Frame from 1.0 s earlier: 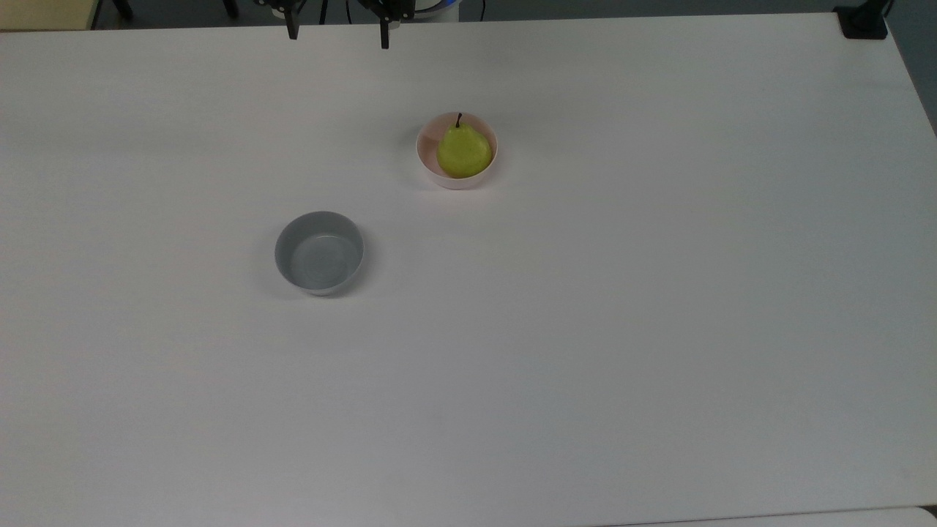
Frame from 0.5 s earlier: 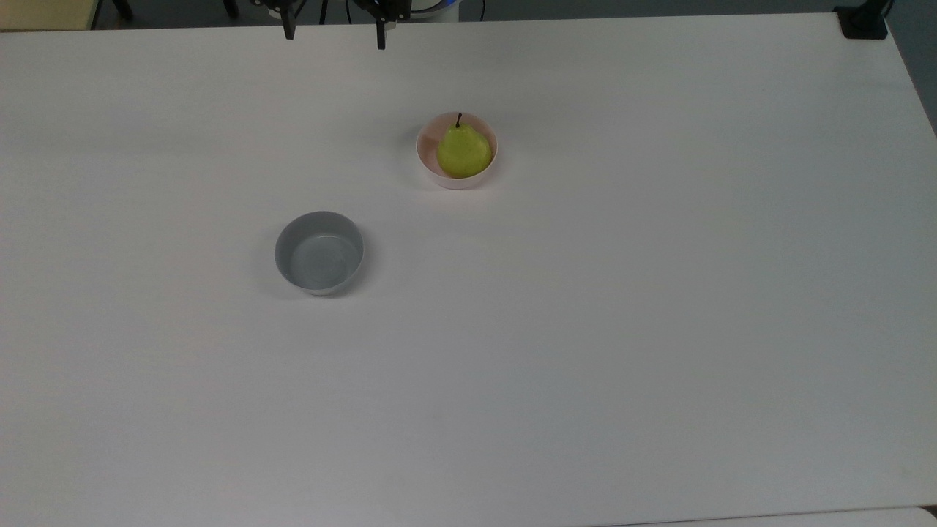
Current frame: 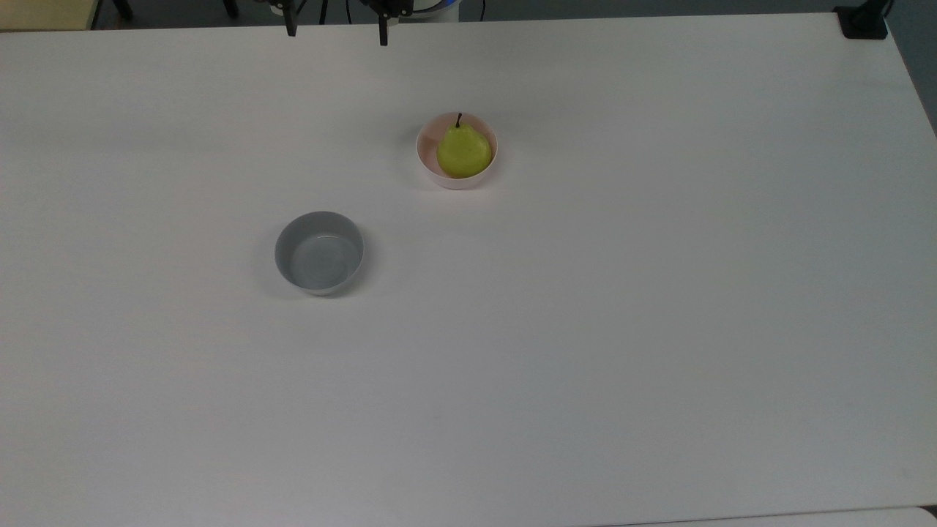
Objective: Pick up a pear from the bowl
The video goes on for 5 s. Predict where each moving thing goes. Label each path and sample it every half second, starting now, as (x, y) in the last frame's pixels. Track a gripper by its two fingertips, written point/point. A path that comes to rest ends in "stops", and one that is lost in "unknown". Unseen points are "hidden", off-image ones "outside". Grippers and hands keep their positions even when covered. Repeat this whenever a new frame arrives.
green pear: (464, 151) (464, 151) (464, 151) (464, 151) (464, 151) (464, 151) (463, 151) (463, 146) (458, 110) (407, 96) (326, 107)
gripper: (299, 28)/(384, 41) (359, 16)/(438, 20) (401, 64)/(469, 59) (423, 119)/(485, 111) (426, 146)/(485, 137) (429, 152)/(486, 143) (438, 155)/(486, 147) (439, 154)/(486, 145) (435, 108)/(488, 101) (377, 95)/(434, 89) (291, 106)/(347, 100)

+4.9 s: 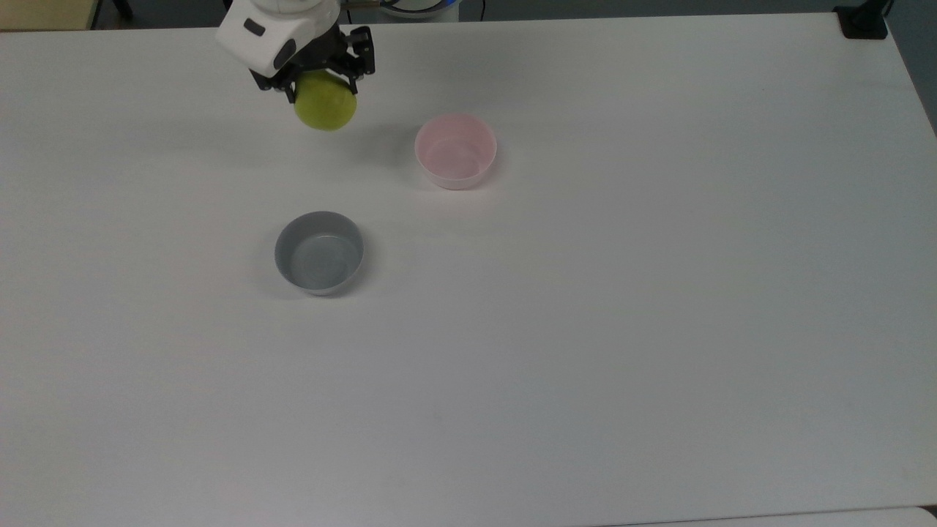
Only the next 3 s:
green pear: (325, 98) (328, 142) (328, 164) stops
gripper: (294, 96)/(350, 90) (297, 153)/(349, 146) (295, 159)/(348, 152) (287, 160)/(350, 152) (277, 139)/(350, 137) (331, 52)/(416, 58) unknown

